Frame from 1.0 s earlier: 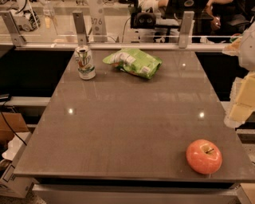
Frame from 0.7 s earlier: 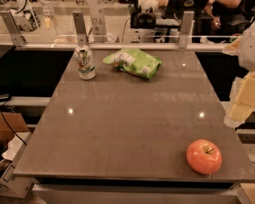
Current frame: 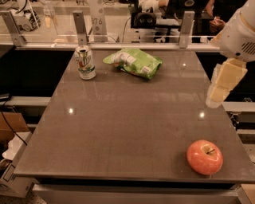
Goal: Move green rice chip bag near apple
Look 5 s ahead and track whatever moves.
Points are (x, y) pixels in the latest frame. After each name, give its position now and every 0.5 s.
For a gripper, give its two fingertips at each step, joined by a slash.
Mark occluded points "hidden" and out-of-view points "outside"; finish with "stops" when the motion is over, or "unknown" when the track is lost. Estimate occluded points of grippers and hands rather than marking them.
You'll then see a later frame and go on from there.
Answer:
robot gripper: (212, 105)/(210, 43) (193, 91)/(194, 42) (175, 77)/(179, 41) (162, 73)/(169, 41) (152, 73)/(160, 44) (143, 76)/(152, 47) (137, 78)/(145, 50) (135, 79)/(144, 52) (136, 78)/(143, 56) (139, 76)/(146, 57) (143, 74)/(149, 58)

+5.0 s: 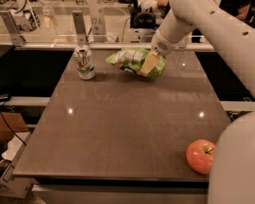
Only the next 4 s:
green rice chip bag: (137, 63) (148, 64) (157, 71) (166, 82) (175, 93) (182, 102) (187, 109) (191, 116) (192, 120)
robot gripper: (143, 74)/(149, 58) (155, 76)/(160, 58) (167, 84)/(171, 63) (179, 96)/(180, 71) (190, 107)/(187, 80) (200, 116)/(193, 88) (208, 122)/(199, 93) (214, 127)/(202, 98) (215, 130)/(202, 102)

